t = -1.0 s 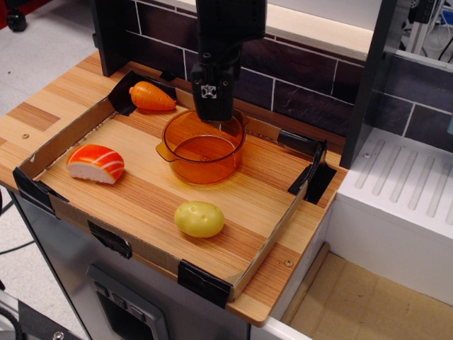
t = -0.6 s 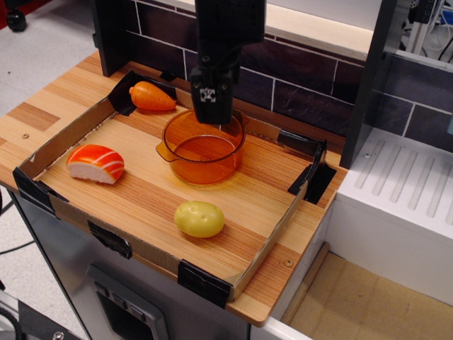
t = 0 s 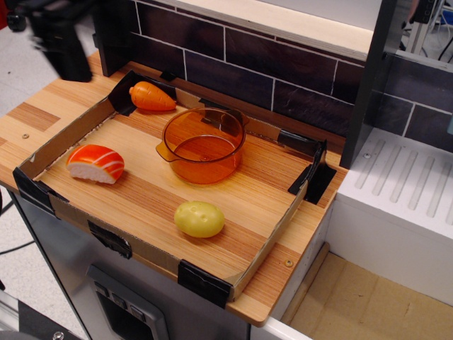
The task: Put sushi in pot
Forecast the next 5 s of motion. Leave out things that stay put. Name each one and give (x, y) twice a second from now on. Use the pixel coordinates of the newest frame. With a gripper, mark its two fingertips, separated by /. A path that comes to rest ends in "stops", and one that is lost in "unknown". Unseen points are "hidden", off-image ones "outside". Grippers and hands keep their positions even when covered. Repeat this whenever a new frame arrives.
salmon sushi piece: (96, 164) (96, 164) (96, 164) (96, 164) (97, 165) (114, 116) (179, 86) (208, 108) (203, 128) (202, 137) (198, 146)
black robot gripper: (75, 80)/(83, 71) (51, 119)/(87, 87) (59, 152)/(93, 119) (73, 174)/(103, 143) (86, 182)/(107, 156) (101, 133)/(120, 107) (167, 101)/(181, 77) (201, 122)/(212, 98) (196, 141)/(209, 117) (196, 127)/(210, 102) (192, 97)/(209, 72)

